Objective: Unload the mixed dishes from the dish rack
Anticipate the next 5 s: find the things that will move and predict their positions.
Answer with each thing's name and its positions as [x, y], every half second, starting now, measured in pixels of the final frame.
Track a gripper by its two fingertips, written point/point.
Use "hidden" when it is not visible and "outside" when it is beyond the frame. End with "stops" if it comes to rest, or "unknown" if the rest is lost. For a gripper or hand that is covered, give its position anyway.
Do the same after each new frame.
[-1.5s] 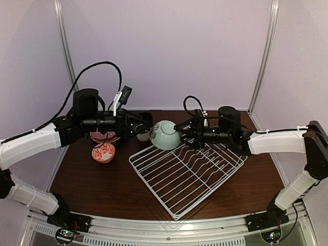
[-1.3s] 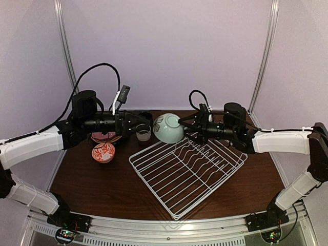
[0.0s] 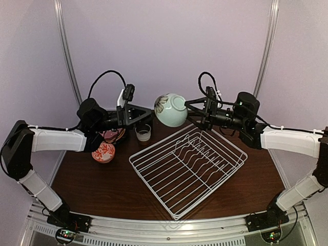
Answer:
pale green floral bowl: [171, 110] [167, 110] [164, 109] [165, 114] [154, 109] [129, 92] [98, 134] [97, 144] [101, 149] stops
robot's left gripper: [155, 115]/[150, 111] [156, 110]/[152, 107] [155, 104]/[154, 104] [157, 107]/[156, 106] [148, 103]/[147, 102] [130, 90]/[131, 90] [103, 134]/[104, 135] [105, 147]/[107, 147] [108, 152]/[109, 153] [107, 152]/[110, 155] [107, 146]/[113, 152]
robot's right gripper: [185, 104]/[185, 115] [180, 105]/[179, 116] [180, 101]/[177, 113] [183, 103]/[178, 118] [187, 109]/[183, 122] [185, 113]/[188, 123] [186, 118]/[194, 125] stops

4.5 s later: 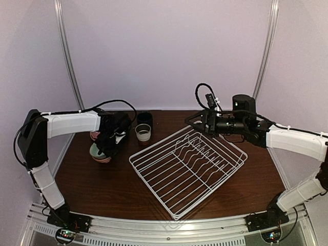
robot's left gripper: [107, 152]/[110, 155] [107, 146]/[113, 152] [103, 123]/[121, 135] [101, 99]/[120, 102] [87, 133]/[107, 137] [84, 138]/[102, 148] [88, 134]/[103, 146] [91, 136]/[104, 149] [88, 126]/[102, 139] [85, 127]/[99, 139] [86, 128]/[101, 140]
robot's right gripper: [186, 121]/[194, 127] [186, 121]/[194, 127] [188, 123]/[197, 127] [211, 108]/[220, 113] [215, 115]/[225, 119] stops

